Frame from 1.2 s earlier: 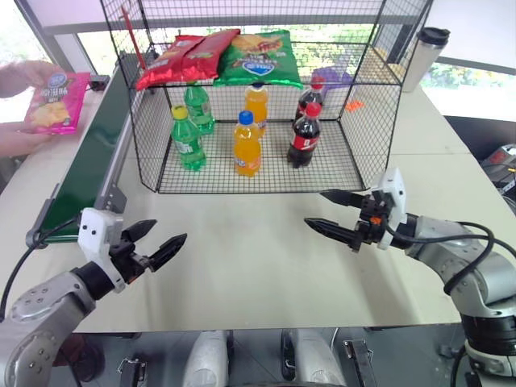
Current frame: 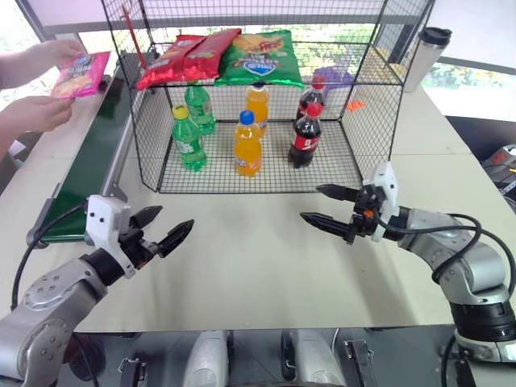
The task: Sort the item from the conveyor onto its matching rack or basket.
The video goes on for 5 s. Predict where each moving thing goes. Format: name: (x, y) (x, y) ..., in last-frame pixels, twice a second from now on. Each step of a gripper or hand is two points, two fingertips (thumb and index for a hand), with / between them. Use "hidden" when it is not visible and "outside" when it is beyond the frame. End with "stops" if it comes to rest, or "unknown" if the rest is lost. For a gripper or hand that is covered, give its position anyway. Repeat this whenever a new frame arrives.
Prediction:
pink chip bag: (81, 75) (117, 65) (112, 91) (101, 114) (82, 143) (66, 177) (45, 218) (46, 218) (34, 208) (14, 193) (51, 131)
left gripper: (162, 207)/(193, 221) (165, 207)/(196, 220) (163, 208)/(195, 222) (129, 202)/(168, 221) (19, 194)/(68, 231) (3, 260)/(35, 285) (14, 252)/(48, 285) (28, 241)/(46, 260) outside outside outside
right gripper: (316, 188)/(300, 214) (315, 188)/(299, 214) (312, 188)/(297, 213) (307, 183)/(294, 208) (286, 169)/(279, 196) (253, 180)/(251, 213) (257, 182)/(258, 218) (259, 179)/(257, 214) (260, 173)/(256, 207) (259, 164)/(254, 196) (268, 147)/(261, 173)
hand on the left: (73, 62)/(85, 53) (97, 41)/(103, 36) (39, 55)/(47, 44) outside outside outside outside outside outside outside outside
hand on the right: (69, 98)/(74, 101) (104, 77)/(106, 81) outside (24, 156)/(11, 177) outside outside outside outside outside outside outside

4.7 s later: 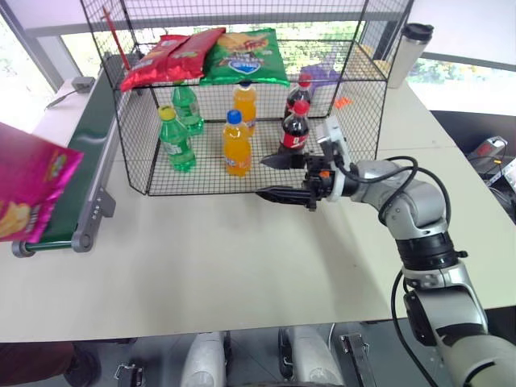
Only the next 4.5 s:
pink chip bag: (14, 180) (77, 112) (136, 102) (165, 116) (249, 120) (333, 88) (324, 78) (322, 62) (325, 60) (327, 62)
left gripper: outside outside (85, 4)/(81, 10) (102, 22)/(98, 28) (108, 69)/(114, 80) (123, 112)/(133, 123) (131, 120)/(143, 129) (139, 130)/(152, 137) (145, 134)/(159, 141) (150, 140)/(164, 146)
right gripper: (260, 161)/(255, 192) (263, 144)/(255, 168) (231, 150)/(218, 168) (225, 141)/(219, 144) (293, 106)/(288, 109) (368, 57)/(364, 57) (340, 76)/(339, 79) (325, 75)/(326, 81) (320, 66)/(321, 73) (315, 60)/(305, 95)

